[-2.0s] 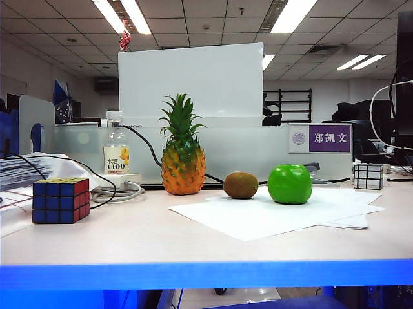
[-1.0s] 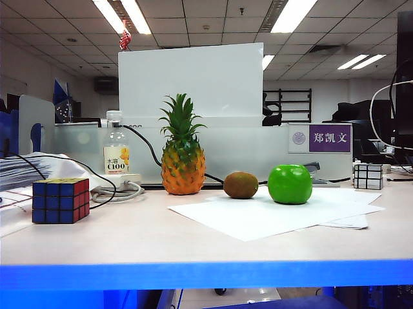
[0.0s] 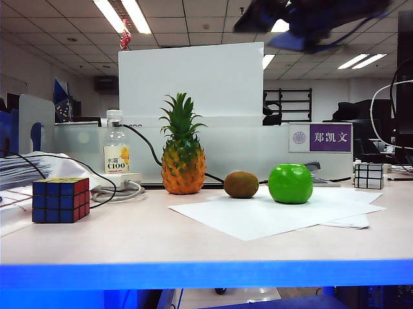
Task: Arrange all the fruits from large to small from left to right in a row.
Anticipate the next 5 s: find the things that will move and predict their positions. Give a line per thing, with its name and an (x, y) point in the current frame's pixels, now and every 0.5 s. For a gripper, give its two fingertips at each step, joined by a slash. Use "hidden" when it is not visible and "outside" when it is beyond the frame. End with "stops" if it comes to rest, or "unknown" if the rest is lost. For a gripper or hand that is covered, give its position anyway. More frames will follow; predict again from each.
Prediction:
pineapple: (183, 151) (183, 151) (183, 151) (183, 151) (183, 151) (184, 129) (182, 96) (176, 65) (184, 12) hidden hidden
robot's right gripper: (231, 27)/(264, 42) (194, 82)/(222, 88) (160, 87)/(187, 92) (160, 94)/(188, 98) (166, 103)/(184, 105) (175, 101)/(177, 102) (177, 47)/(179, 48) (164, 1)/(166, 3) outside outside outside

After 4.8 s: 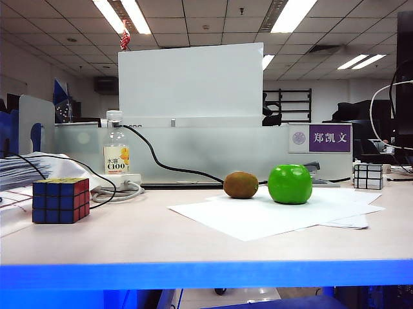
pineapple: hidden (326, 13) (216, 77) (161, 127) (138, 134) (131, 148) (130, 156) (127, 157) stops
robot's right gripper: outside outside outside (159, 30)/(162, 33) (123, 26)/(126, 29) (115, 58)/(118, 60) (104, 57)/(113, 62) (92, 45)/(128, 60) (114, 15)/(157, 30) (238, 55)/(277, 51) (275, 121)/(314, 112)

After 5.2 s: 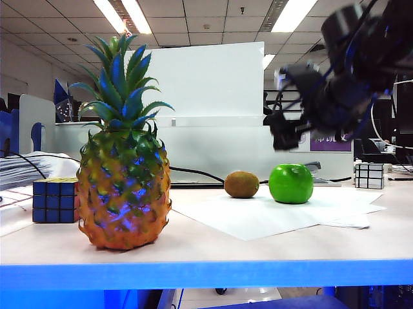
green apple: (290, 184) (288, 183) (284, 182) (285, 181) (292, 178) (287, 127) (314, 18) (303, 131) (258, 179) (253, 197) (254, 203)
robot's right gripper: (273, 147)/(311, 137) (279, 161)/(318, 153) (270, 167)/(308, 162) (266, 170)/(303, 167) (271, 176)/(303, 173) (268, 115)/(300, 119) outside/(333, 7) (285, 95)/(324, 109) (232, 162)/(273, 166) (234, 186)/(275, 184) (232, 192)/(273, 188)

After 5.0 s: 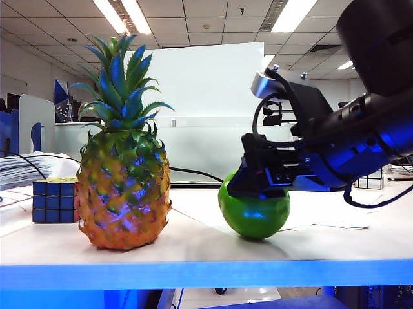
green apple: (254, 203) (258, 202) (217, 201) (203, 201) (203, 201) (202, 200) (209, 200) (258, 204) stops
robot's right gripper: (232, 192)/(273, 189) (233, 190)/(277, 186) (228, 182)/(279, 179) (212, 173)/(261, 178) (189, 181)/(237, 188) (183, 196)/(231, 200) (188, 195)/(227, 199) (246, 195)/(285, 187) (248, 206)/(286, 193) (243, 207)/(281, 194) (238, 206)/(285, 190)

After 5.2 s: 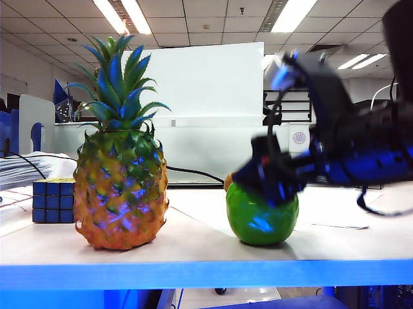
brown kiwi: (241, 185) (241, 185) (241, 185) (241, 185) (241, 172) (241, 139) (315, 11) (388, 75) (399, 121) (410, 167) (406, 192)
robot's right gripper: (234, 183)/(281, 171) (223, 107)/(269, 105) (229, 128)/(259, 125) (225, 169)/(253, 164) (231, 182)/(244, 179) (234, 144)/(247, 143) (309, 1)/(328, 2) (394, 58)/outside (401, 104)/outside outside outside

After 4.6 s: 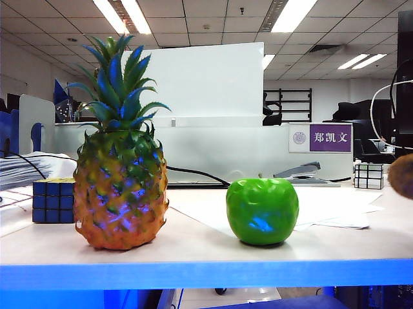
brown kiwi: (410, 176) (405, 198) (401, 215) (405, 214) (406, 214) (406, 214) (405, 216) (405, 218) (406, 217) stops
robot's right gripper: outside (410, 205)/outside (400, 203)/outside (376, 194)/outside (357, 133)/outside outside outside outside outside outside outside

